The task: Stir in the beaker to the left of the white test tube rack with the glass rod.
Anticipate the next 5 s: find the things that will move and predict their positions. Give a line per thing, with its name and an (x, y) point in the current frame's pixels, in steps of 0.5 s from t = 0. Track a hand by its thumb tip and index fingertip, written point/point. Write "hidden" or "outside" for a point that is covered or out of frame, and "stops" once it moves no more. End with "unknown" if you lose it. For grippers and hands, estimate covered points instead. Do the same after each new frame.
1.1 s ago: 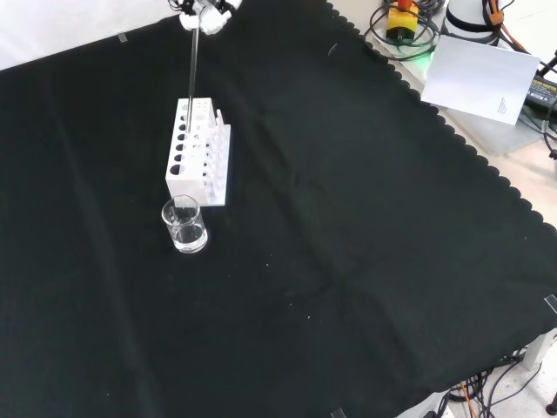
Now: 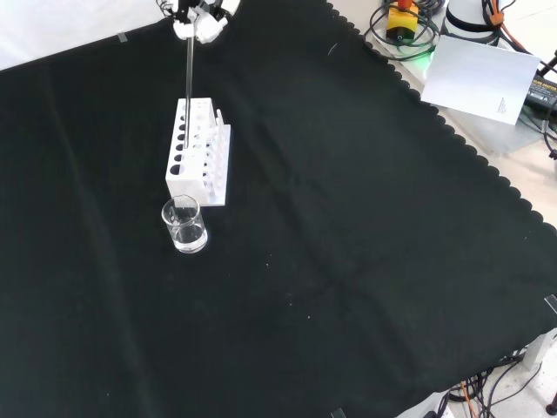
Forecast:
glass rod: (189, 83) (194, 105) (182, 126) (175, 137) (173, 151) (171, 165) (172, 176) (177, 179) (182, 183) (180, 181) (171, 173)
white robot hand: (198, 32)/(185, 32) (203, 55)/(190, 55) (189, 77)/(176, 78) (181, 89)/(168, 91) (177, 105)/(164, 108) (174, 122)/(161, 127) (173, 134)/(161, 140) (178, 137)/(166, 143) (183, 140)/(171, 146) (181, 139)/(169, 145) (173, 131)/(160, 137)

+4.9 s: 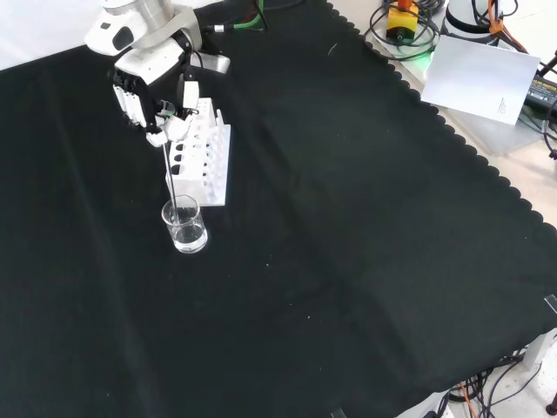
glass rod: (170, 175) (176, 163) (187, 180) (176, 187) (177, 172) (184, 171) (172, 181) (168, 173) (178, 172) (181, 187) (178, 193)
white robot hand: (171, 134)/(159, 140) (178, 120)/(165, 125) (191, 138)/(178, 145) (177, 145)/(164, 151) (179, 130)/(167, 135) (188, 129)/(175, 134) (174, 140)/(162, 146) (170, 132)/(158, 137) (180, 129)/(168, 135) (183, 144)/(171, 150) (180, 152)/(168, 159)

